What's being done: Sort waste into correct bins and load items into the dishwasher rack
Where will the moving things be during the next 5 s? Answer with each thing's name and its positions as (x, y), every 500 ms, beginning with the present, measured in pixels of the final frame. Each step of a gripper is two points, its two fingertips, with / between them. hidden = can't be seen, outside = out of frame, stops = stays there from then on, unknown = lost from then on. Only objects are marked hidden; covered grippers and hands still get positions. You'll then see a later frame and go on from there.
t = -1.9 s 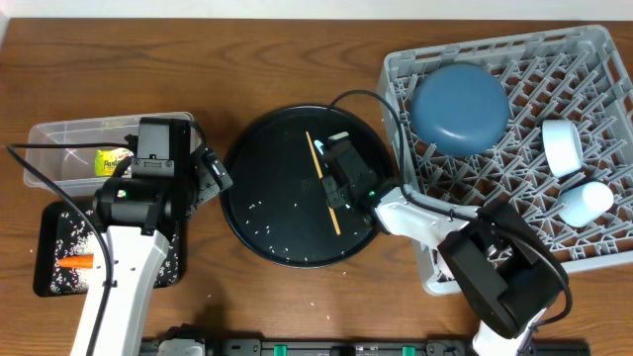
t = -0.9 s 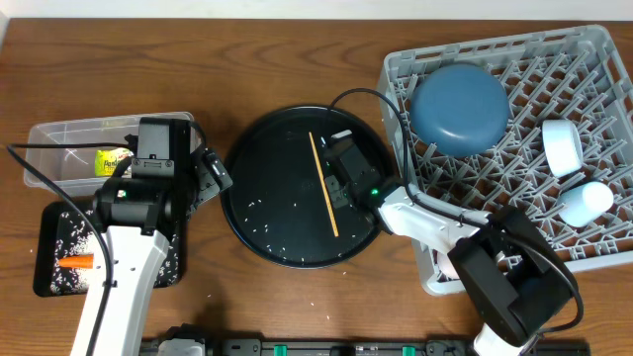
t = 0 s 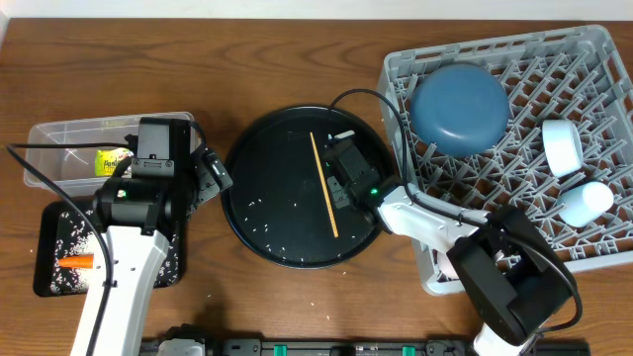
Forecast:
light blue plastic knife: (339, 174) hidden hidden hidden hidden hidden hidden (502, 196) (493, 201) (487, 205) (487, 205)
robot's right gripper: (347, 174)/(347, 174) (348, 174)/(348, 174) (346, 174)/(346, 174) (353, 174)/(353, 174) (416, 185)/(416, 185) (464, 193)/(464, 193) (506, 196)/(506, 196) (505, 197)/(505, 197) (486, 202)/(512, 201) (488, 176)/(522, 176) (407, 173)/(438, 171)

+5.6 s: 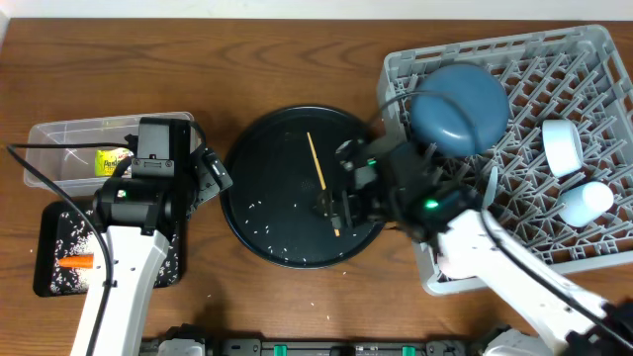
wooden chopstick: (322, 184) (322, 184) (322, 184) (322, 184) (322, 184) (322, 184) (321, 184) (317, 185) (328, 182) (364, 174) (407, 171)
robot's right gripper: (311, 206)/(340, 196) (319, 209)/(340, 204) (310, 179)/(333, 175) (308, 188)/(320, 185) (310, 181)/(316, 179) (315, 182)/(323, 180) (315, 185)/(327, 182) (319, 185)/(319, 185) (319, 184)/(319, 184) (341, 165)/(341, 165) (416, 169)/(416, 169)

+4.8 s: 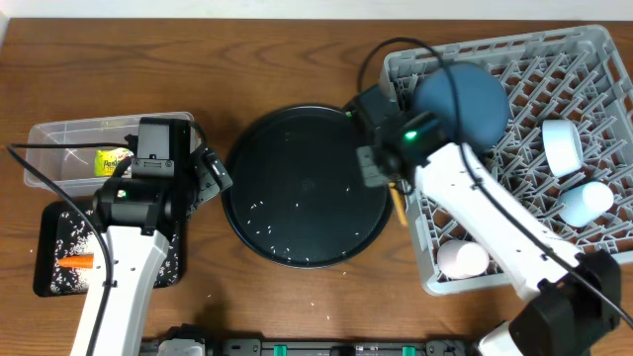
wooden chopstick: (386, 169) (429, 171) (430, 168) (430, 165) (427, 166) hidden hidden hidden hidden hidden hidden
robot's right gripper: (388, 165)/(388, 165) (430, 168)/(430, 168) (432, 162)/(432, 162) (429, 158)/(429, 158) (416, 164)/(437, 160) (417, 169)/(455, 163) (418, 166)/(475, 161) (417, 166)/(474, 162) (441, 167)/(506, 165) (521, 231)/(595, 228) (570, 323)/outside

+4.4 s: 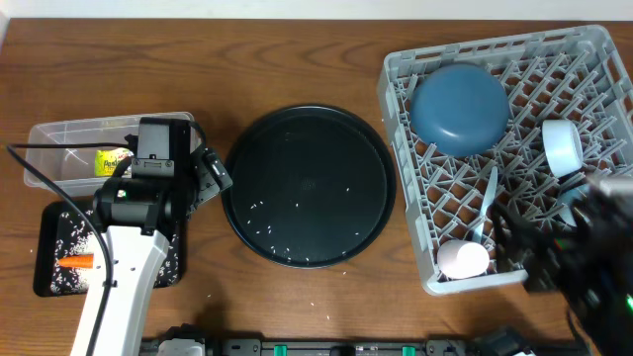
robot's right gripper: (494, 203)/(566, 201) (568, 313)/outside (554, 302)/(617, 309) (542, 220)/(593, 228) (525, 185)/(557, 194) (494, 186)/(525, 197) (487, 192)/(517, 208) (467, 200)/(521, 202) (461, 204)/(519, 198) stops

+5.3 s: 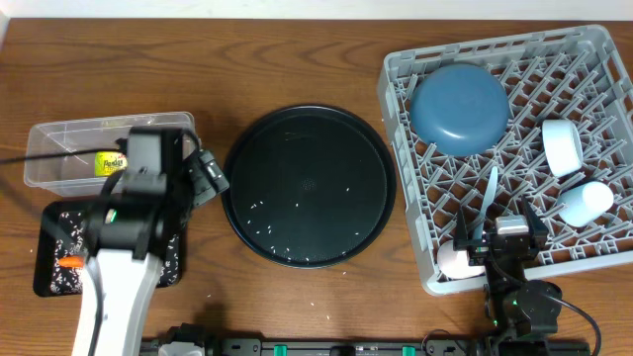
robot's left gripper: (167, 193)/(215, 167) (129, 219)/(181, 193) (105, 265)/(158, 250) (144, 256)/(191, 238) (162, 205)/(203, 193) (177, 208)/(216, 196) (170, 205)/(221, 200) stops

